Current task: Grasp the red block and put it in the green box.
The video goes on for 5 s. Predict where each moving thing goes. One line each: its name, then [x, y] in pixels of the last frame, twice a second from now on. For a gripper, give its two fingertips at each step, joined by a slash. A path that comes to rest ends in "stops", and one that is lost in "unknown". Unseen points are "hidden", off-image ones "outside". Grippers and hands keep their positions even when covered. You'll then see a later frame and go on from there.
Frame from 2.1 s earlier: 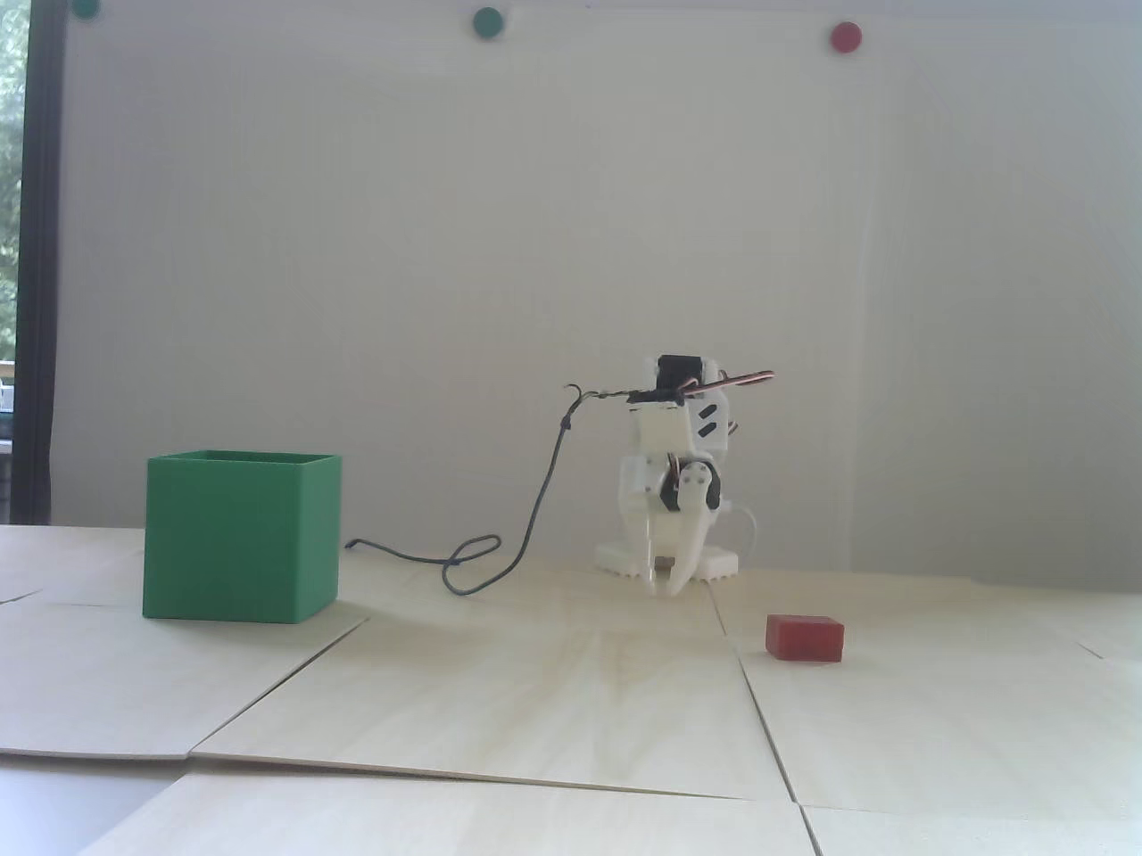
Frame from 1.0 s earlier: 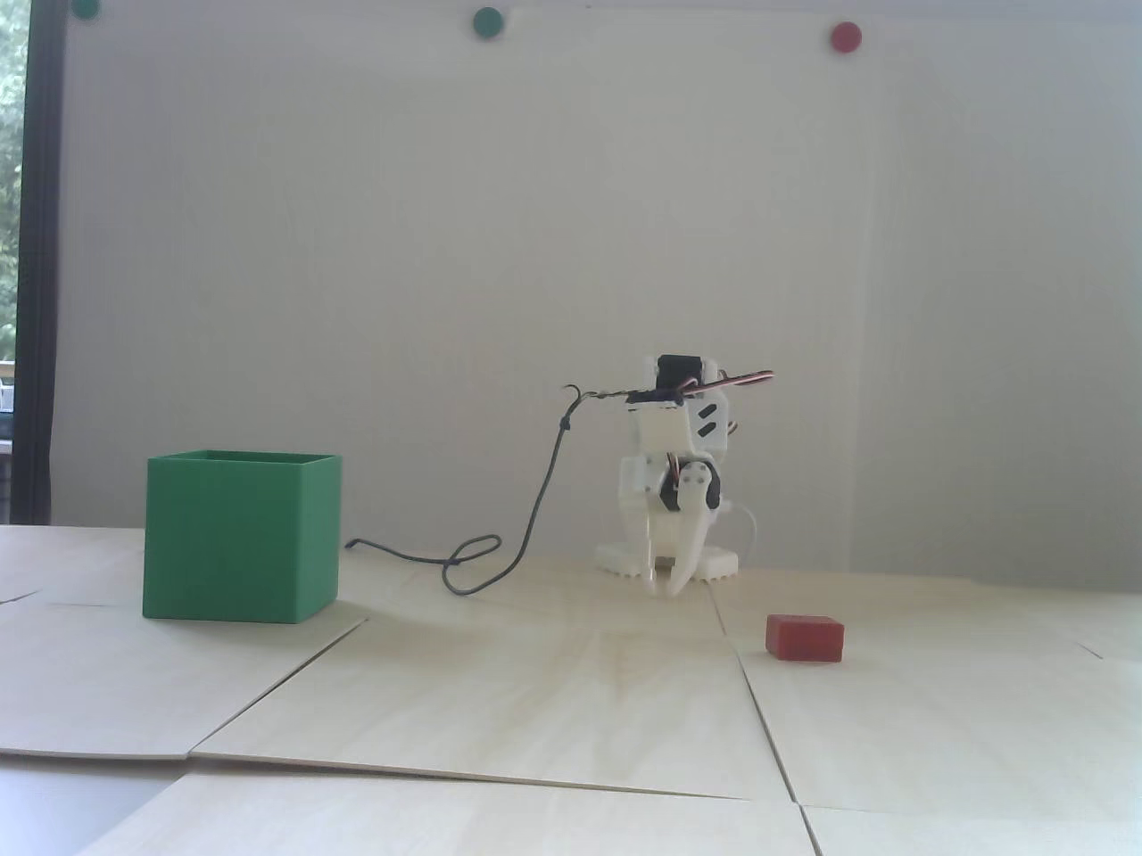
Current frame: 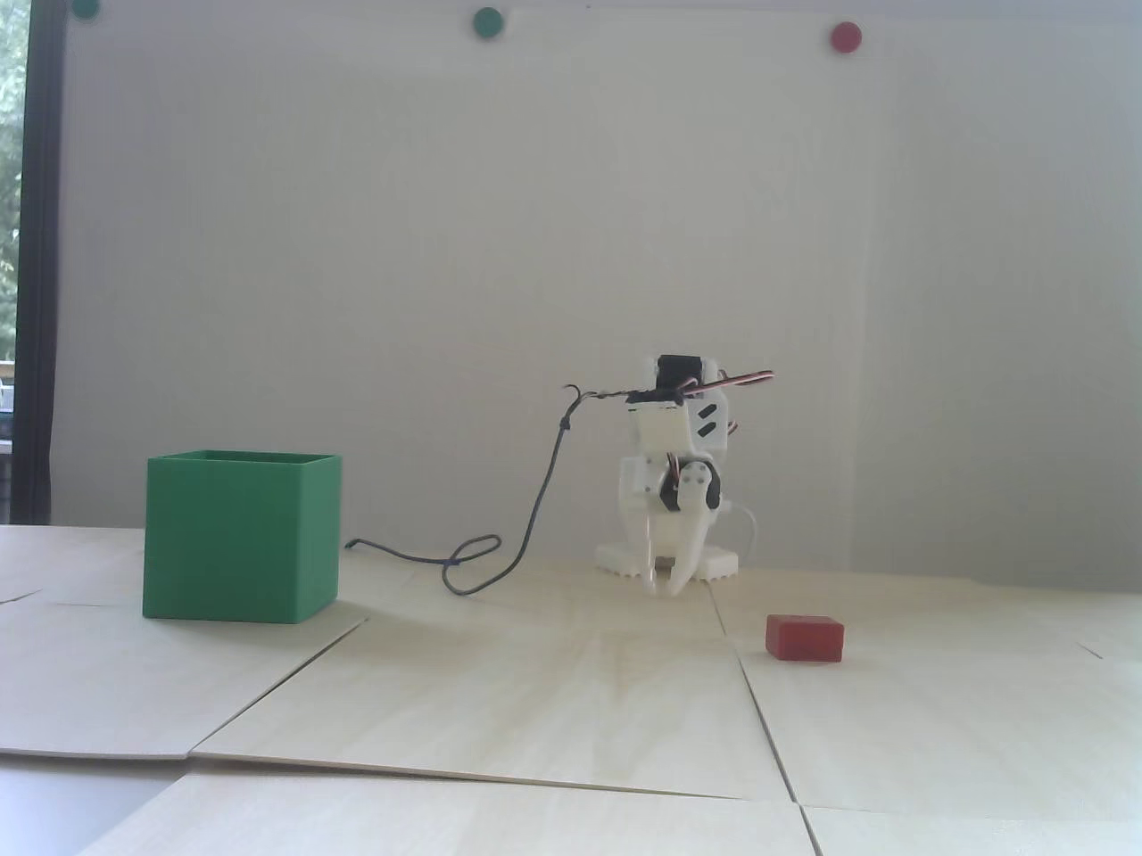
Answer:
gripper: [666, 587]/[666, 587] [666, 587]/[666, 587] [671, 593]/[671, 593] [689, 536]/[690, 536] [739, 509]/[765, 506] [788, 558]/[819, 557] [801, 586]/[850, 584] [840, 592]/[892, 589] [793, 591]/[846, 590] [775, 591]/[829, 590] [771, 626]/[824, 626]

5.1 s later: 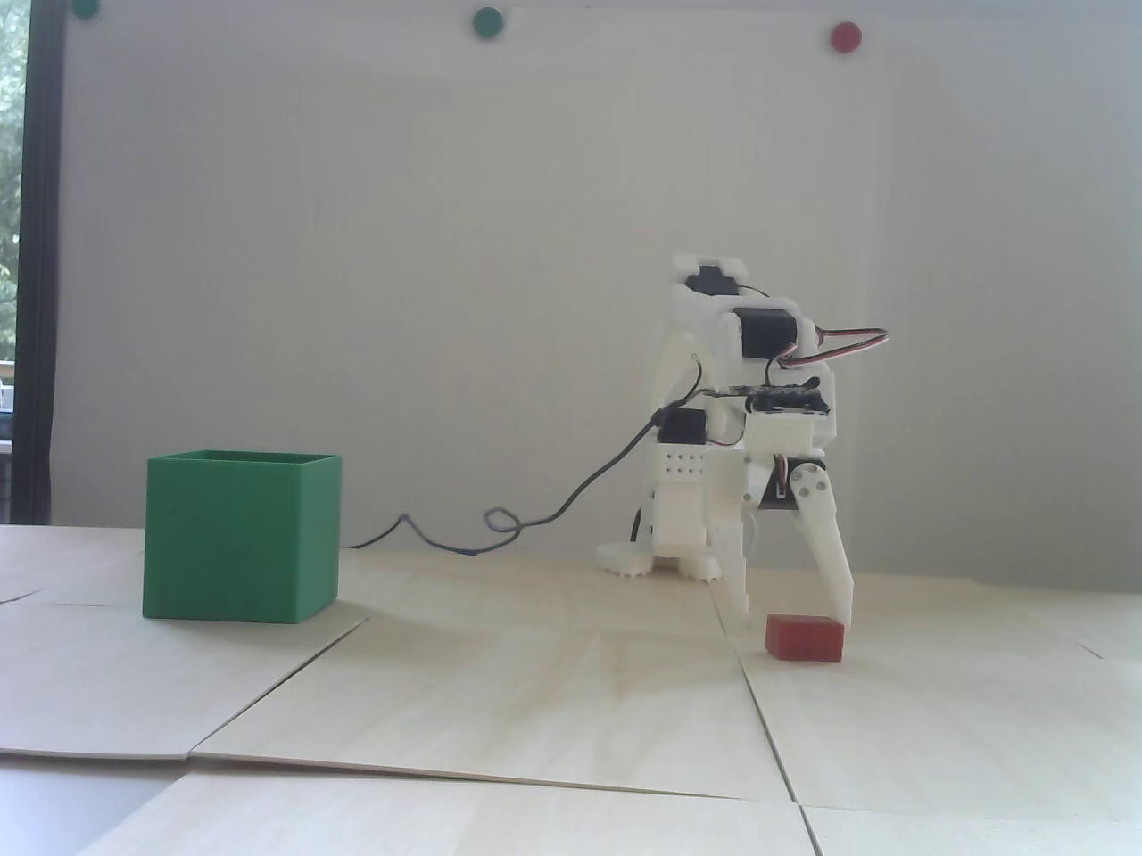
red block: [805, 638] [805, 638] [805, 638] [805, 638] [805, 638] [787, 615] [741, 557] [696, 498] [447, 324] [293, 326] [290, 329]
gripper: [771, 627]/[823, 627] [771, 627]/[823, 628] [769, 639]/[821, 640] [775, 636]/[828, 637] [775, 636]/[828, 637] [777, 635]/[830, 636] [781, 662]/[816, 662] [703, 596]/[740, 596] [338, 260]/[359, 256] [258, 313]/[264, 309] [232, 271]/[242, 266]

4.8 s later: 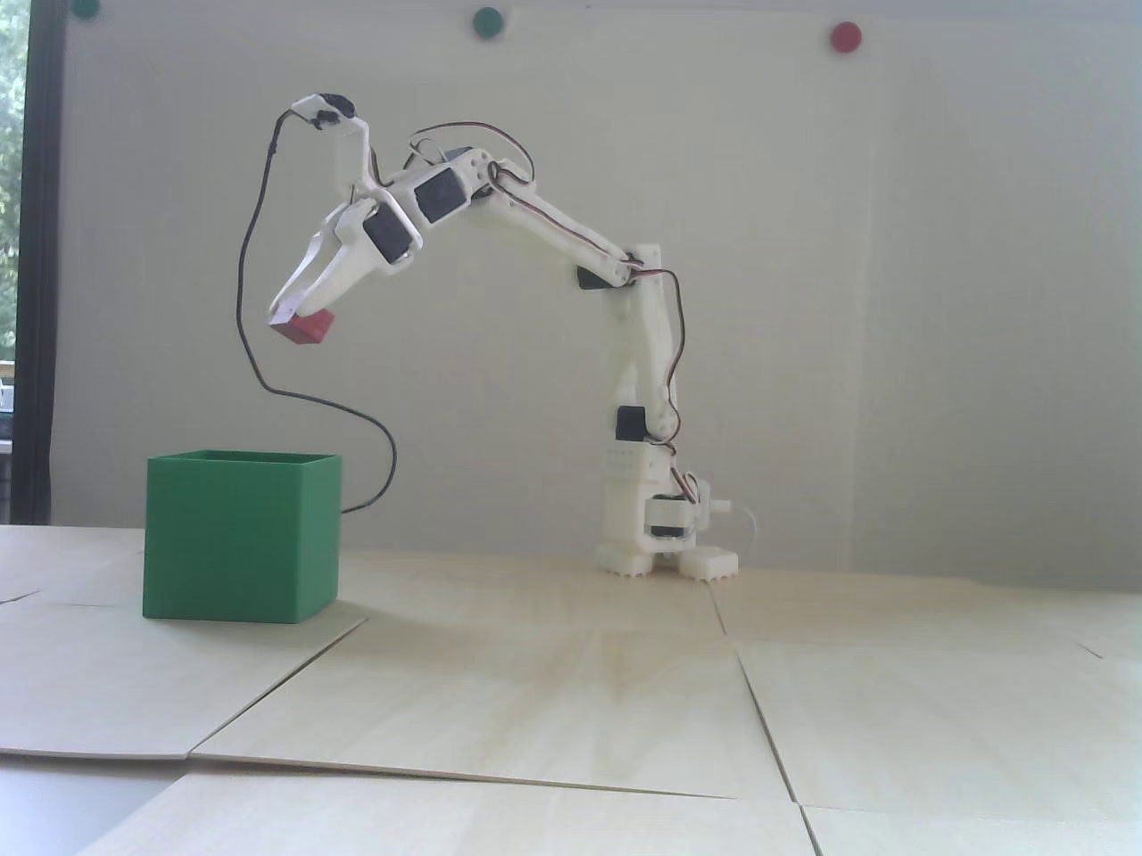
red block: [302, 325] [273, 337] [255, 344] hidden hidden hidden hidden hidden hidden hidden hidden
gripper: [269, 296]/[280, 292] [227, 310]/[237, 306] [230, 311]/[240, 307] [233, 316]/[249, 315] [512, 351]/[516, 350] [658, 558]/[658, 558] [659, 593]/[659, 593] stops

